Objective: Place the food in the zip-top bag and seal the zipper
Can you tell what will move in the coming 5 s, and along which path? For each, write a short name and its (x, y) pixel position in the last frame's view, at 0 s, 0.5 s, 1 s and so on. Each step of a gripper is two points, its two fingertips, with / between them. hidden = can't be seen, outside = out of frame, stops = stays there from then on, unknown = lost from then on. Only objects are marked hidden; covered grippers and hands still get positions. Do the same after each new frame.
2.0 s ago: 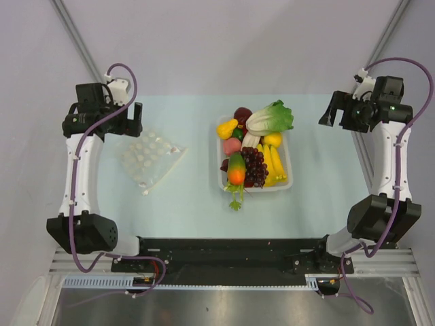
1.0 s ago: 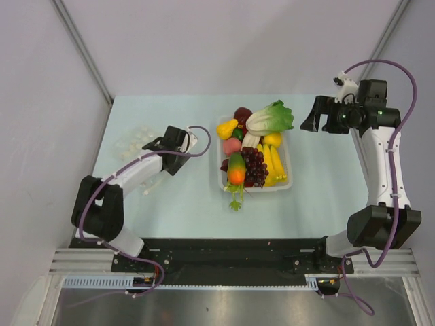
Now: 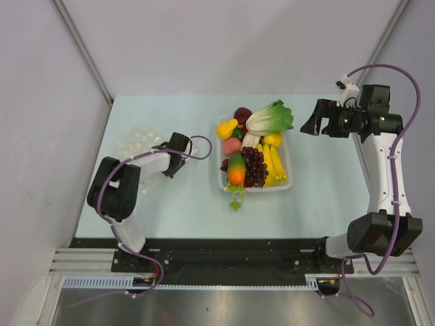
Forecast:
clear zip-top bag: (147, 158) (144, 139) (166, 131) (152, 139) (147, 149) (166, 162) (164, 163) (165, 164) (163, 163) (167, 160) (170, 159)
robot's left gripper: (163, 171)/(163, 171) (156, 137)/(156, 137) (153, 133)/(153, 133) (154, 137)/(154, 137) (142, 143)/(142, 143) (138, 158)/(141, 158) (138, 152)/(160, 153) (146, 156)/(162, 156) (141, 164)/(141, 164) (153, 163)/(153, 163) (163, 160)/(163, 160)
robot's right gripper: (302, 129)/(321, 131) (267, 109)/(284, 108) (183, 126)/(198, 121) (154, 136)/(166, 131) (161, 144)/(161, 144) (162, 158)/(162, 158) (162, 157)/(162, 157) (161, 158)/(161, 158) (173, 155)/(173, 155) (187, 155)/(190, 153) (201, 135)/(217, 127)

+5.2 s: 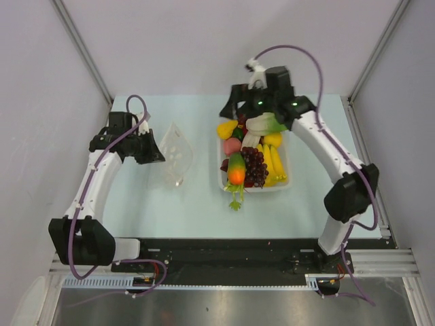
green and white lettuce: (271, 120) (271, 120) (269, 119) (265, 119) (266, 119) (266, 119) (266, 119) (266, 119) (267, 120) (271, 120) (271, 104)
robot's right gripper: (220, 115)/(237, 112) (295, 95)/(307, 111) (281, 112)/(291, 129) (276, 112)/(284, 128) (280, 105)/(292, 115) (272, 109)/(287, 106) (280, 107)/(293, 113) (273, 111)/(282, 122) (276, 114)/(280, 121) (281, 115)/(281, 115) (288, 97)/(288, 97)

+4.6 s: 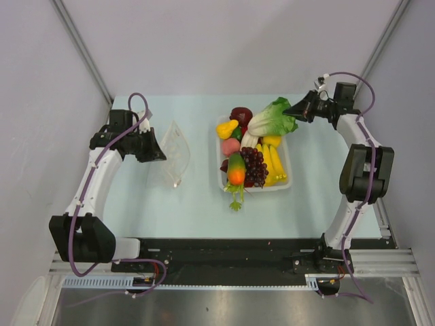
clear zip-top bag: (169, 156) (175, 155) (185, 157) (191, 164) (191, 171) (192, 167) (192, 162) (191, 159) (190, 153) (180, 156) (173, 162)
green and white lettuce: (273, 120) (270, 98) (217, 123) (203, 141) (211, 146) (206, 151) (206, 145) (205, 147) (200, 164) (199, 170) (198, 172)
robot's left gripper: (166, 158)/(166, 158) (171, 155)/(171, 155) (184, 152)/(184, 152) (190, 156)/(190, 156) (191, 157)/(191, 157) (193, 156)/(193, 156) (193, 152)/(193, 152) (191, 155)/(191, 155) (193, 152)/(193, 152) stops
robot's right gripper: (284, 113)/(284, 113) (281, 90)/(281, 90) (220, 107)/(220, 107) (213, 131)/(213, 131) (221, 134)/(221, 134) (206, 137)/(206, 137) (204, 130)/(204, 130) (205, 133)/(205, 133) (202, 159)/(202, 159) (200, 168)/(209, 149) (200, 171)/(209, 149)

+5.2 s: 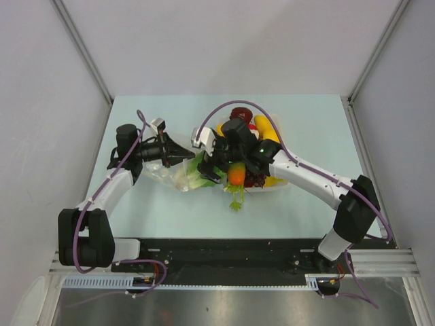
clear zip-top bag: (173, 162) (173, 162) (173, 159) (174, 150) (176, 142) (174, 136) (194, 152) (185, 145) (194, 151) (193, 151) (186, 154)
green and white lettuce: (198, 173) (197, 174) (196, 168) (196, 155) (183, 147) (174, 142) (196, 162) (184, 151) (194, 160) (192, 162) (183, 167)
robot's left gripper: (195, 155)/(195, 155) (195, 155)/(195, 155) (195, 154)/(195, 154) (197, 150)/(197, 150) (197, 143)/(197, 143) (194, 135)/(194, 135) (184, 123)/(184, 123) (184, 124)/(184, 124) (183, 127)/(183, 127) (173, 138)/(173, 138) (165, 156)/(165, 156)
robot's right gripper: (201, 176)/(208, 153) (203, 174)/(204, 157) (205, 163)/(205, 163) (201, 153)/(201, 153) (187, 141)/(187, 141) (178, 137)/(180, 137) (181, 142)/(192, 133) (202, 133)/(213, 125) (209, 143)/(209, 143) (190, 130)/(190, 130) (193, 133)/(198, 130)

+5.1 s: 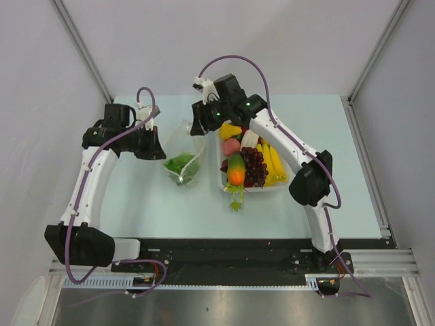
dark red apple: hidden (241, 116) (241, 116) (242, 116) (237, 113) (188, 118) (182, 142) (188, 148) (187, 144) stops
robot's left gripper: (165, 156)/(165, 156) (171, 154)/(171, 154) (173, 152)/(173, 152) (173, 152)/(173, 152) (174, 152)/(174, 152) (176, 152)/(176, 152) (174, 150)/(174, 150) stops
robot's right gripper: (191, 134)/(199, 129) (227, 110)/(242, 101) (236, 113)/(248, 98) (237, 122)/(246, 108) (236, 112)/(245, 101) (179, 134)/(181, 116) (175, 146)/(179, 131) (175, 143)/(182, 122) (193, 121)/(204, 105) (224, 128)/(236, 115) (224, 137)/(232, 127)

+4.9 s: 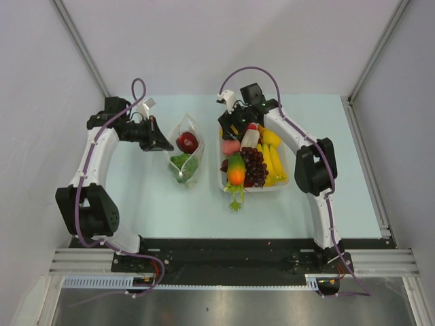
yellow pear: (229, 130) (232, 117) (180, 123) (181, 138) (196, 148) (196, 149) (195, 149) stops
green and orange mango: (236, 168) (236, 168) (236, 168) (236, 168) (236, 168) (236, 168) (236, 168) (236, 168) (236, 168) (234, 161) (228, 144)
robot's left gripper: (173, 148)/(173, 148) (173, 148)/(173, 148) (173, 148)/(173, 148) (173, 148)/(173, 148) (173, 148)/(173, 148) (173, 149)/(173, 149) (173, 150)/(173, 150) (173, 152)/(173, 152) (173, 155)/(173, 155) stops
robot's right gripper: (224, 138)/(232, 126) (227, 124)/(233, 116) (178, 131)/(180, 117) (179, 149)/(181, 130) (200, 130)/(209, 112) (250, 125)/(267, 119) (245, 133)/(260, 130) (226, 158)/(243, 150) (228, 165)/(246, 159) (227, 168)/(242, 164) (229, 155)/(242, 153)

